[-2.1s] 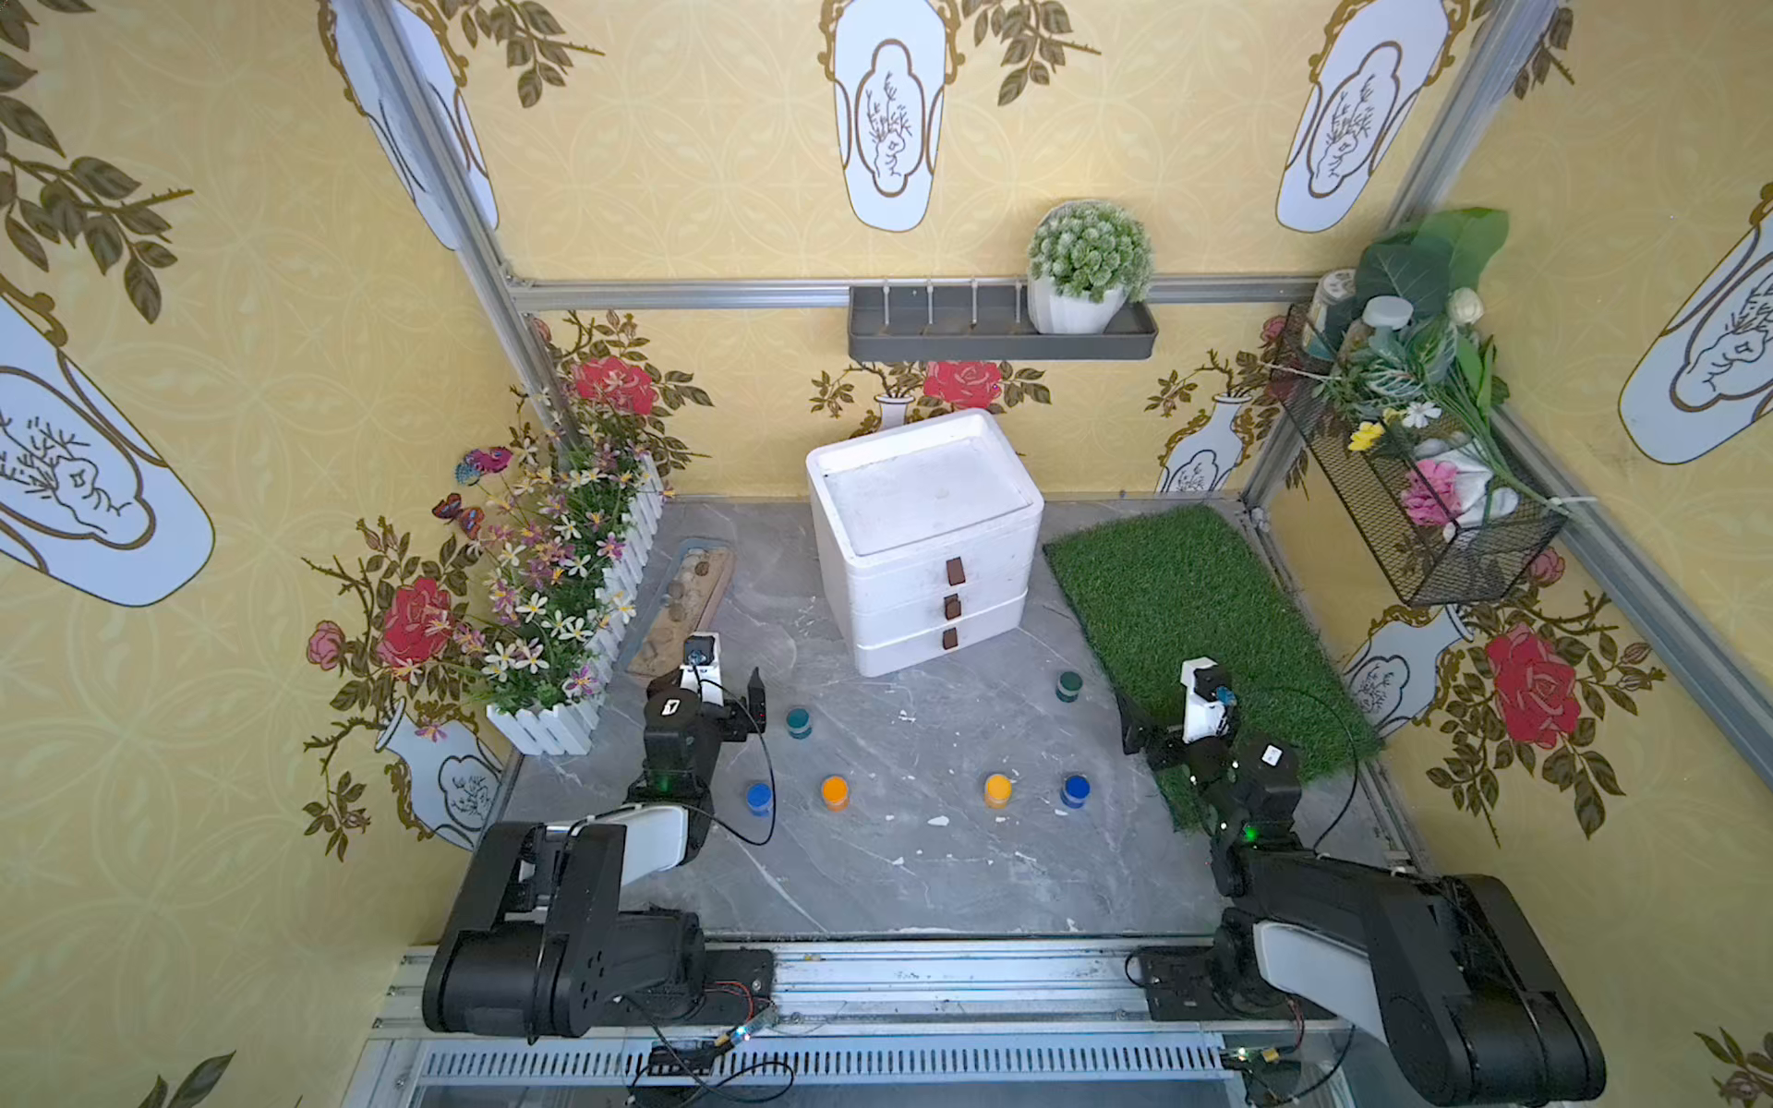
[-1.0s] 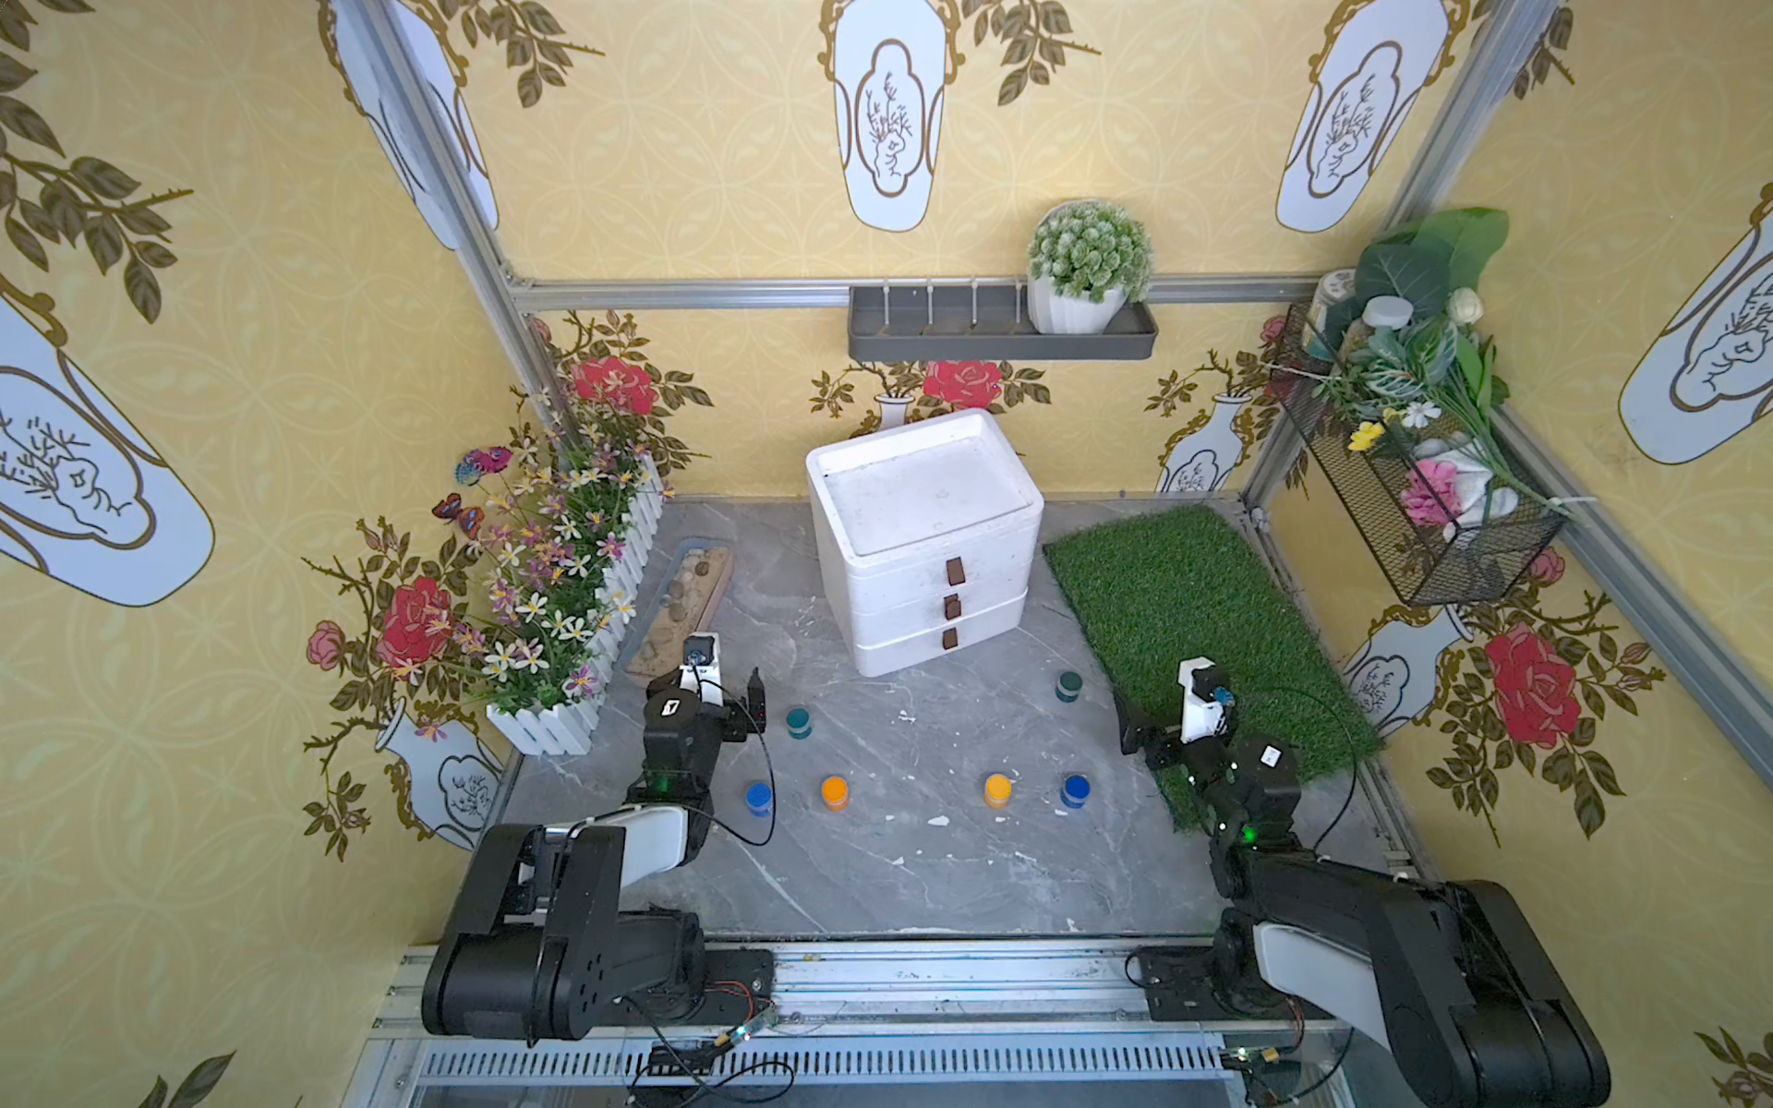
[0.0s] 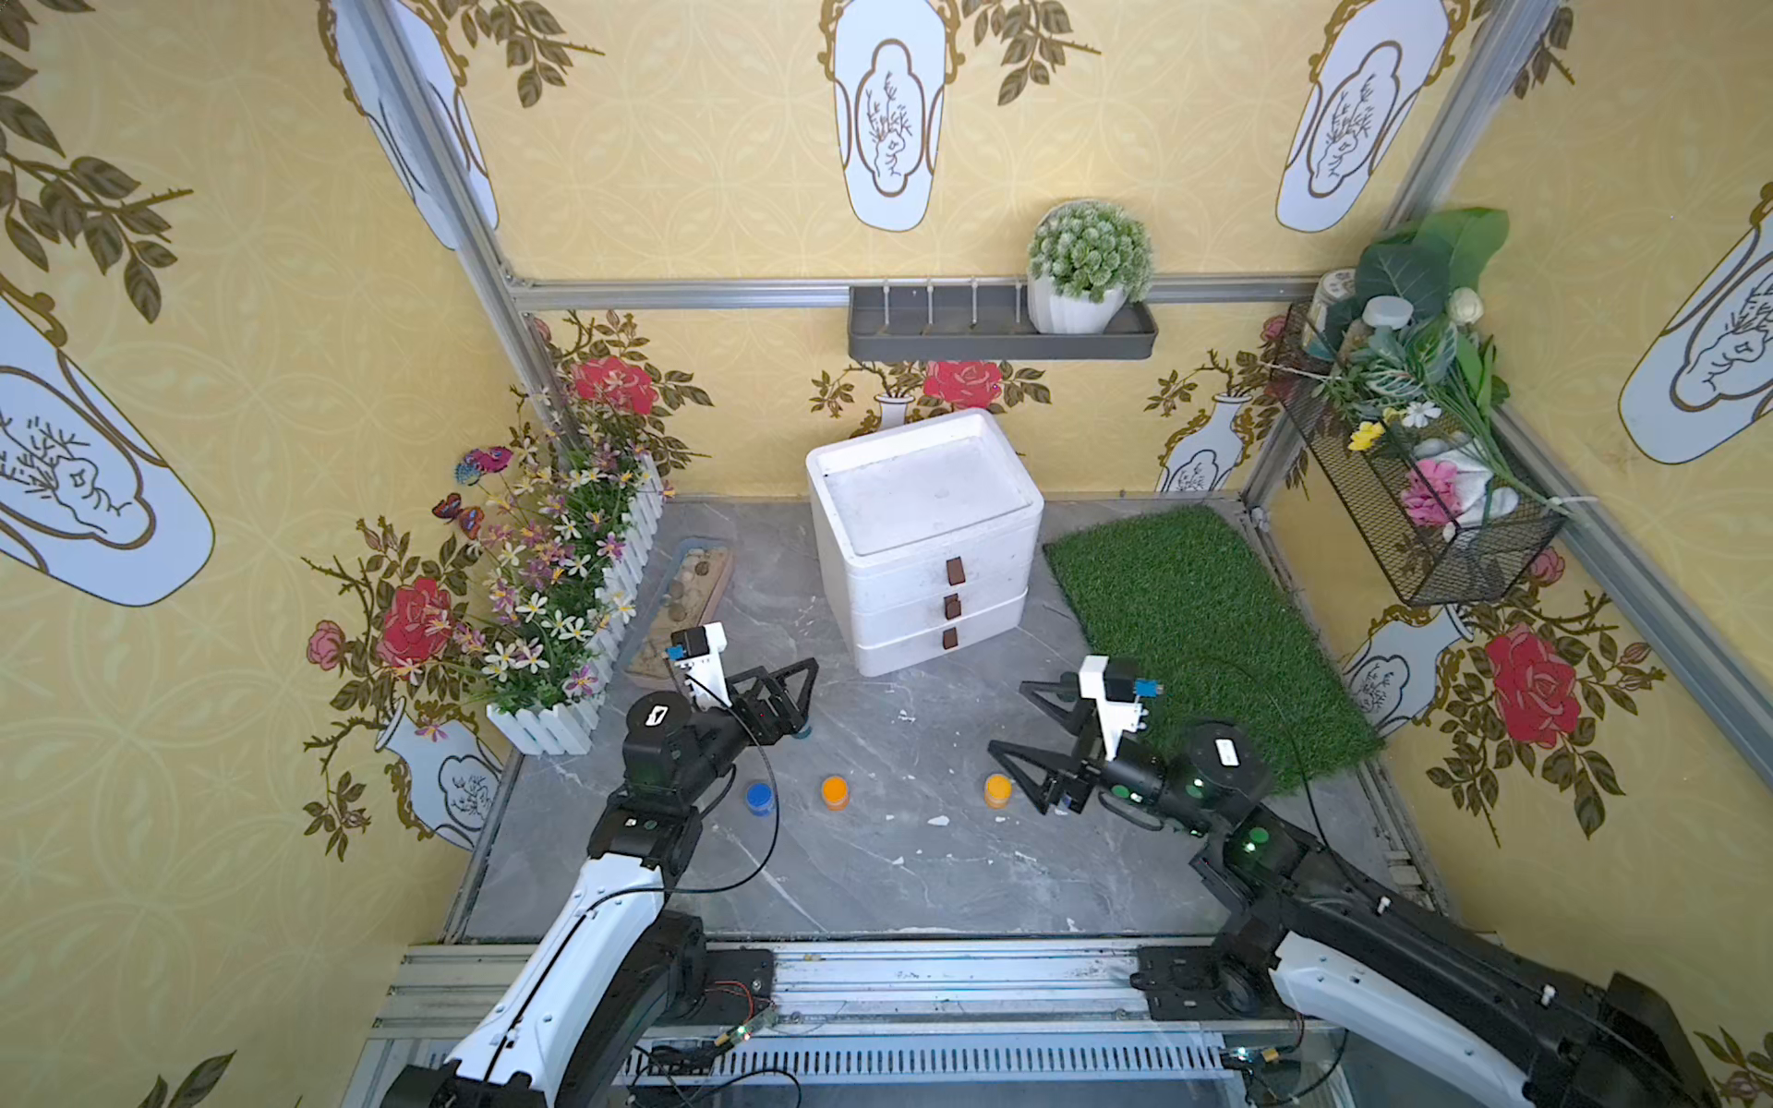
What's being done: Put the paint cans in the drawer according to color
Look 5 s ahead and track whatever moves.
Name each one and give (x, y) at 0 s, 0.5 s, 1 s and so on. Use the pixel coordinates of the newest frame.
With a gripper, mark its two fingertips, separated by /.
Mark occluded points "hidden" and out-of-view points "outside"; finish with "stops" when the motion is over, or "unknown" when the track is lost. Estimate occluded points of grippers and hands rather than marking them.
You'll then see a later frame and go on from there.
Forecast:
robot's left gripper: (767, 671)/(816, 664) (789, 691)/(835, 688) (777, 698)/(827, 696) stops
robot's right gripper: (990, 742)/(1021, 688) (926, 642)/(981, 610) (933, 603)/(974, 589) (943, 585)/(975, 577) (939, 579)/(964, 573) (958, 568)/(960, 568) (966, 580)/(993, 573) (926, 568)/(956, 559) (927, 558)/(949, 554) (949, 566)/(952, 565) (980, 615)/(983, 614)

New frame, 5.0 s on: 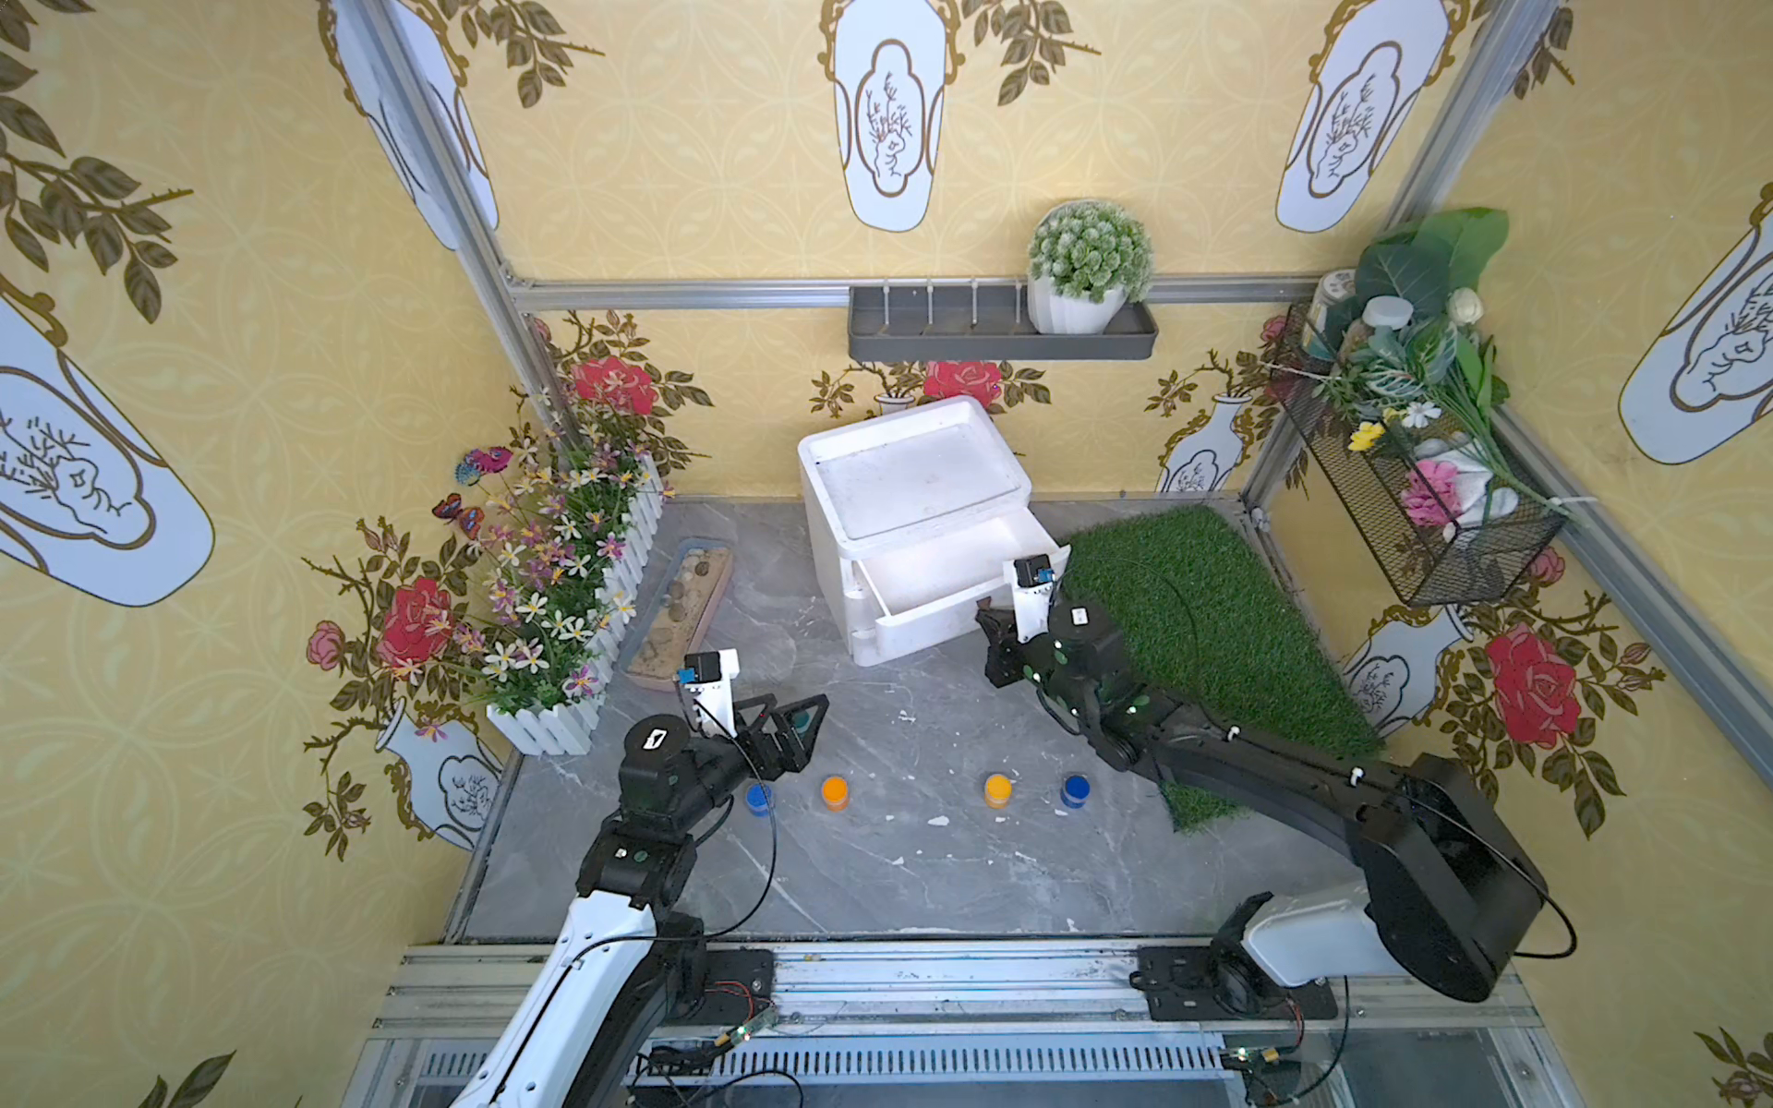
robot's left gripper: (776, 698)/(826, 700) (792, 706)/(835, 711) (854, 756)/(902, 773) (808, 762)/(881, 781) (786, 769)/(862, 781) (779, 779)/(855, 786) (772, 792)/(849, 797) (785, 783)/(855, 791) (815, 792)/(858, 800) (827, 792)/(854, 797) (861, 732)/(885, 735)
robot's right gripper: (980, 615)/(983, 614) (982, 667)/(1021, 647) (999, 778)/(1020, 744) (1002, 780)/(1028, 750) stops

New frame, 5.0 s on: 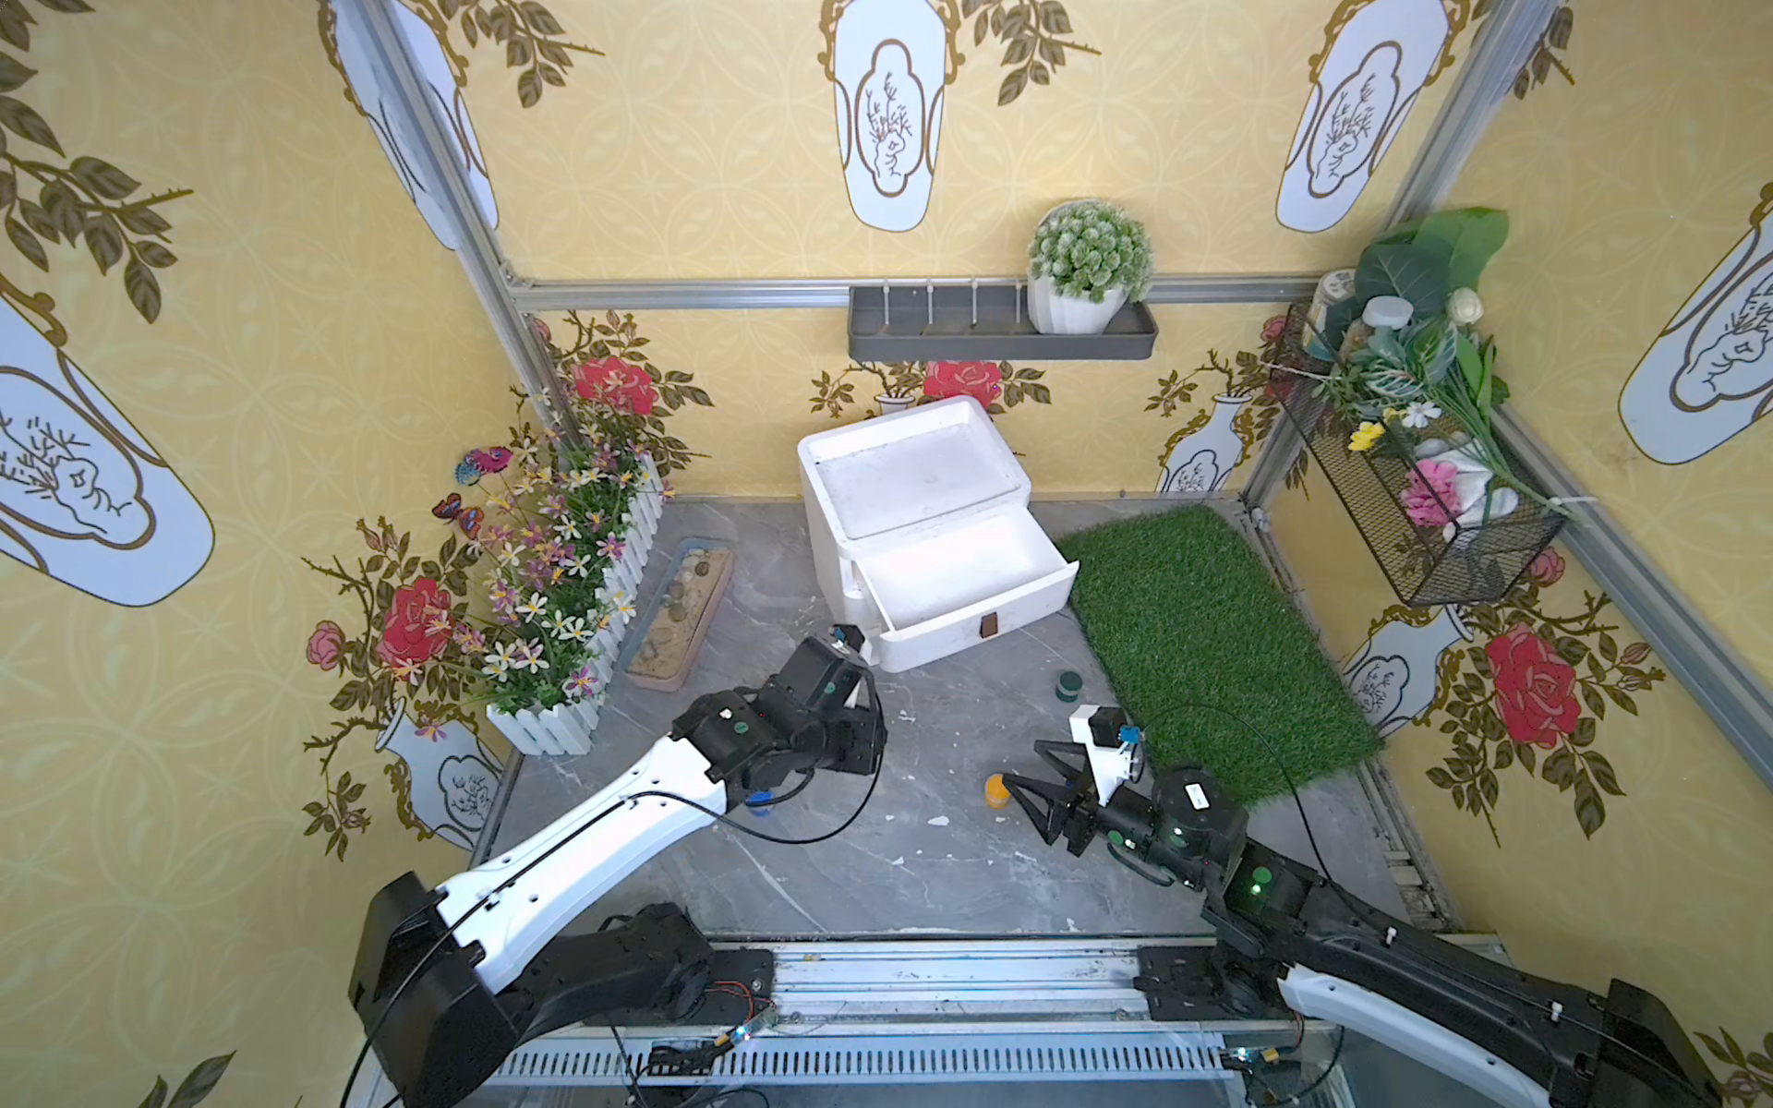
orange paint can: (997, 789) (997, 789) (997, 789) (997, 789) (997, 789) hidden hidden hidden (994, 742) (1003, 647) (978, 590)
robot's left gripper: (861, 732)/(885, 736) (950, 551)/(975, 558) (957, 541)/(979, 550) (959, 565)/(987, 577) (968, 551)/(1002, 565) (860, 632)/(912, 651) (801, 672)/(856, 684) (809, 676)/(864, 687) (792, 679)/(847, 689) (779, 677)/(848, 684) (764, 675)/(835, 678)
robot's right gripper: (1004, 779)/(1034, 748) (1006, 777)/(1036, 746) (1008, 777)/(1038, 745) (1009, 774)/(1039, 744) (1007, 774)/(1038, 745) (954, 795)/(992, 765) (970, 795)/(1007, 774) (977, 790)/(998, 779) (968, 755)/(988, 742) (999, 628)/(1019, 617) (964, 584)/(982, 574)

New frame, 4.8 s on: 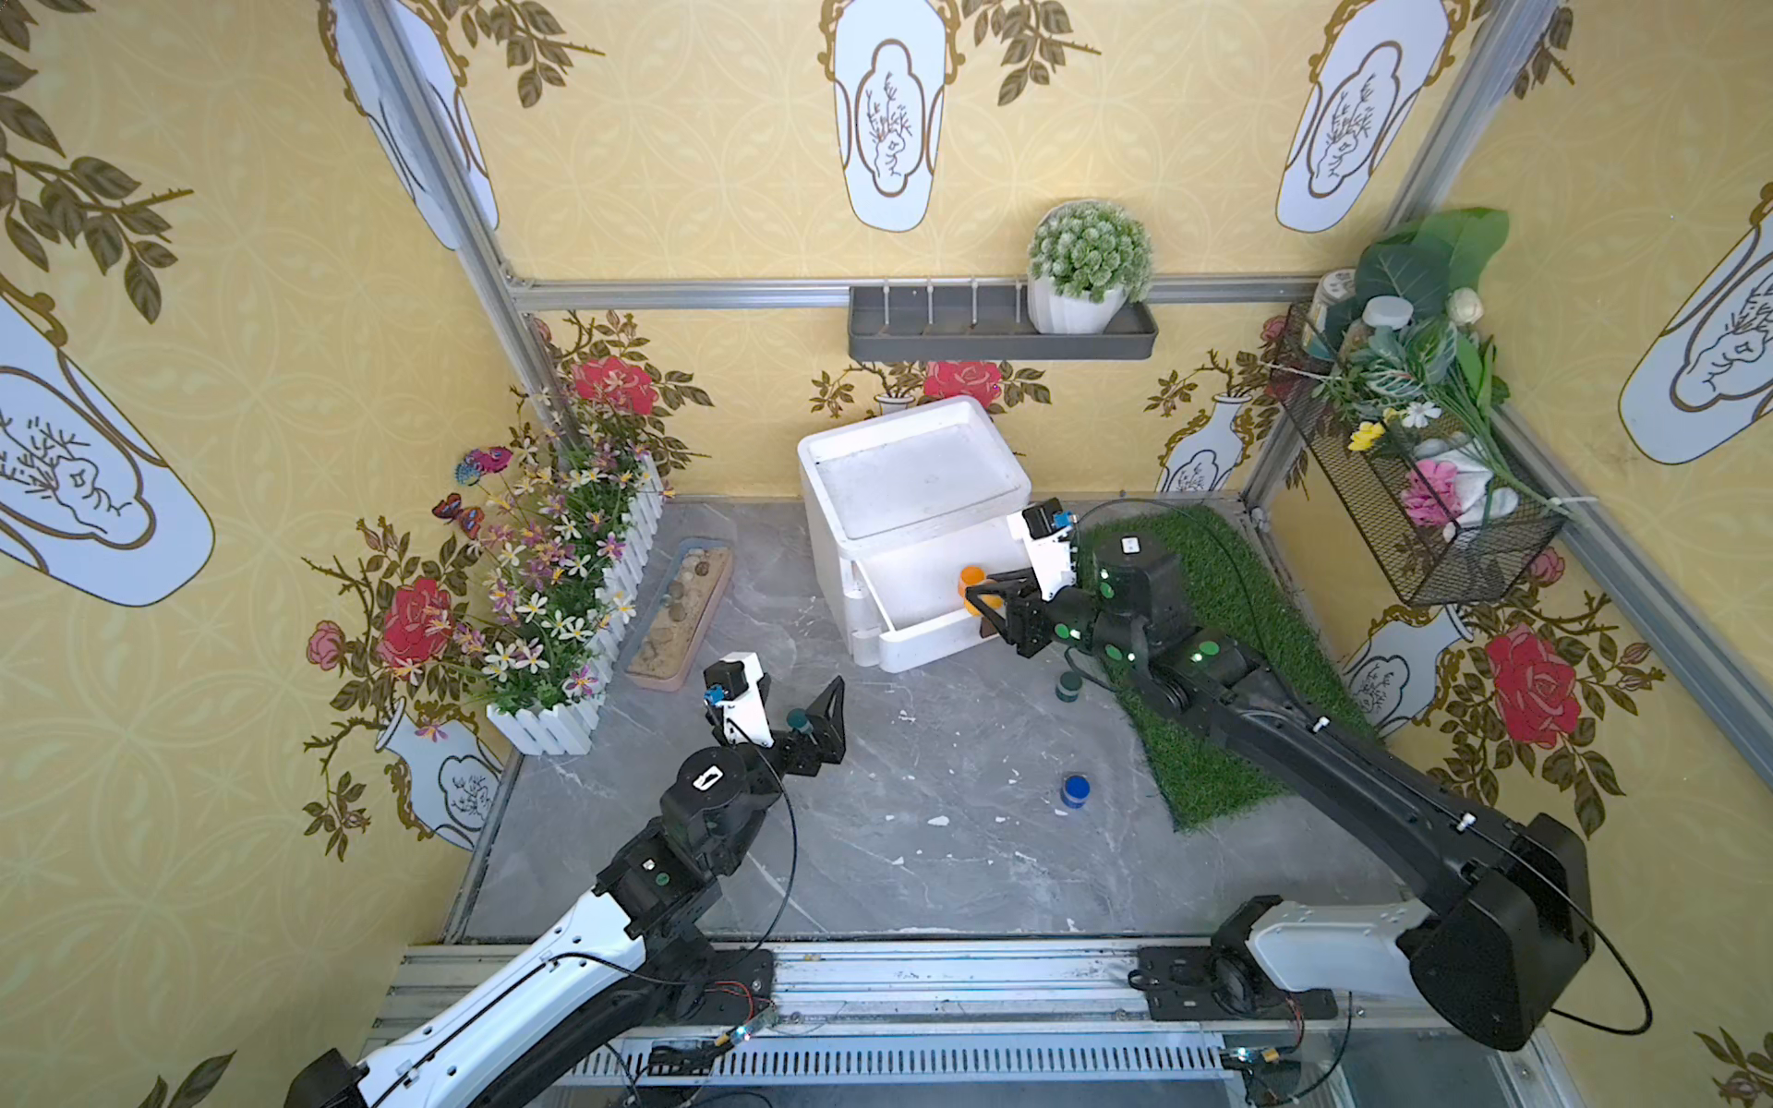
orange paint can: (970, 582) (970, 582) (970, 582) hidden (970, 582) (969, 581) (967, 577) (955, 554) (945, 540) hidden hidden
orange paint can: (986, 598) (961, 573) (920, 565) hidden (945, 573) (944, 573) (942, 568) (928, 548) hidden hidden hidden
white drawer with brown tab: (964, 584) (964, 584) (964, 584) (964, 584) (964, 584) (964, 584) (959, 580) (948, 568) (940, 557) stops
robot's left gripper: (770, 676)/(841, 680) (760, 674)/(832, 677) (754, 672)/(826, 676) (759, 675)/(829, 681) (806, 683)/(867, 692) (810, 686)/(868, 694) (804, 685)/(863, 693) (797, 687)/(858, 694) stops
robot's right gripper: (969, 591)/(987, 581) (944, 568)/(962, 558) (905, 561)/(924, 550) (898, 563)/(926, 547) (1023, 691)/(1049, 674) (993, 682)/(1018, 668) (966, 633)/(990, 624) (957, 582)/(978, 577) (934, 567)/(953, 563) (924, 553)/(942, 550) (952, 615)/(972, 608)

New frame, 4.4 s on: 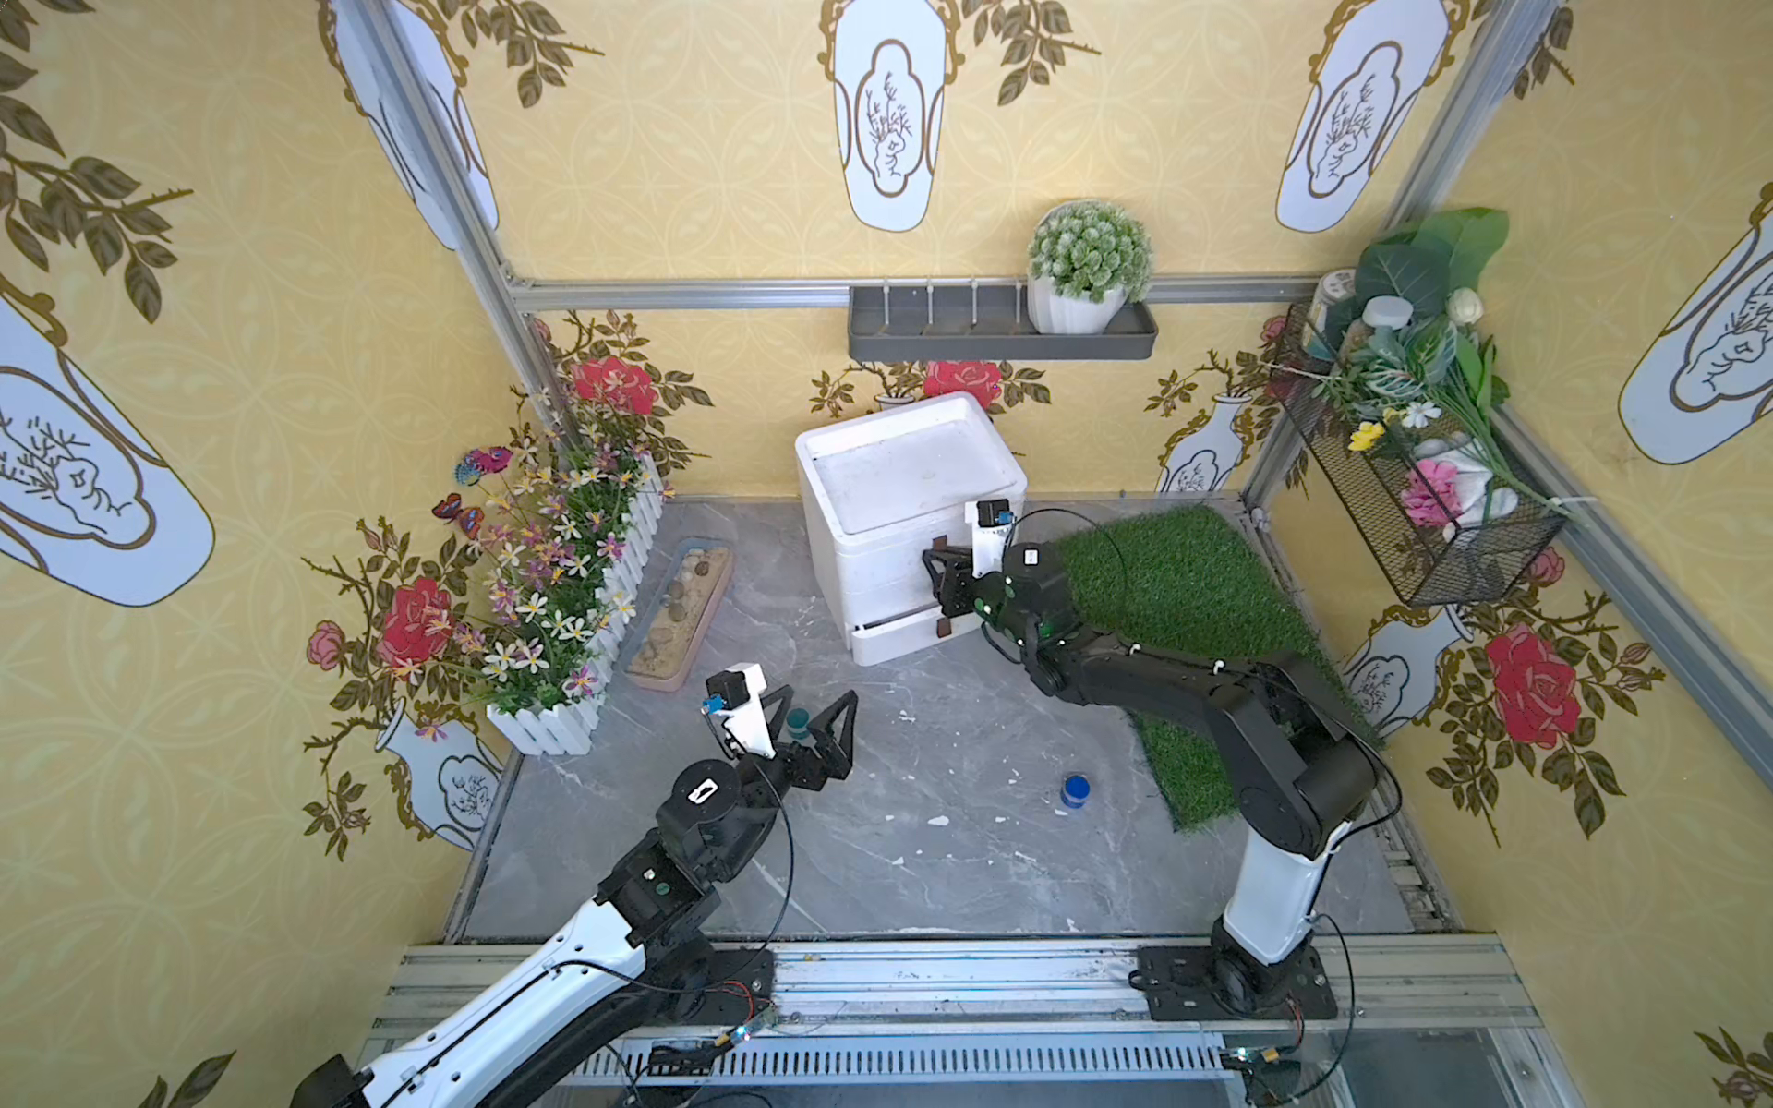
robot's right gripper: (924, 554)/(943, 551) (947, 603)/(967, 596) (931, 612)/(951, 605) (920, 590)/(933, 586) (939, 604)/(941, 603) (927, 603)/(956, 594) (915, 586)/(932, 582) (940, 601)/(942, 600) (939, 615)/(962, 604) (920, 584)/(942, 573) (924, 575)/(935, 571)

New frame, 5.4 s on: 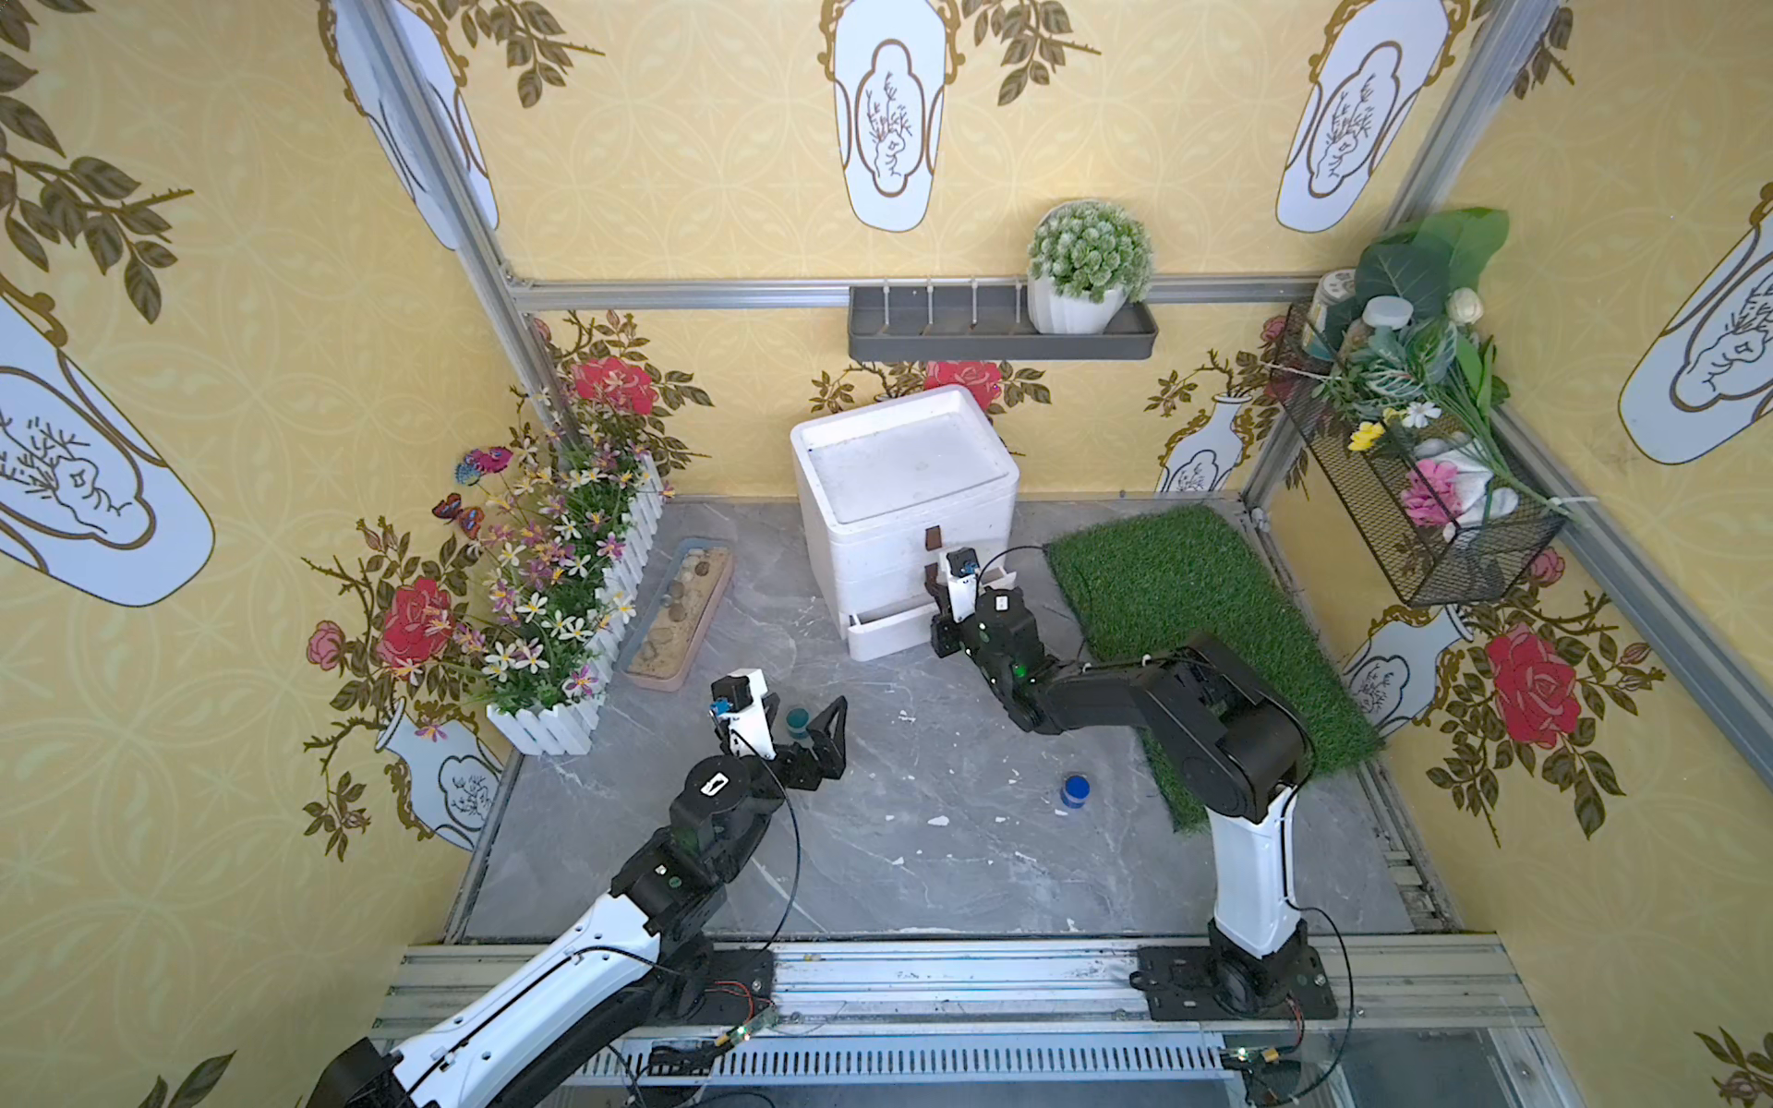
robot's left gripper: (779, 696)/(844, 700) (777, 695)/(843, 698) (777, 696)/(842, 700) (782, 698)/(845, 703) (787, 697)/(850, 702) (753, 705)/(813, 693) (755, 709)/(814, 696) (773, 720)/(830, 718) (783, 720)/(825, 720) (793, 720)/(816, 721) (834, 680)/(858, 681)
robot's right gripper: (935, 588)/(937, 587) (949, 591)/(951, 591) (968, 614)/(969, 613) (1003, 644)/(1005, 643) (1018, 658)/(1025, 655) (940, 643)/(976, 610) (939, 677)/(968, 636) (972, 686)/(1002, 649) (979, 688)/(1008, 652) (984, 689)/(1013, 653) (1008, 699)/(1040, 666)

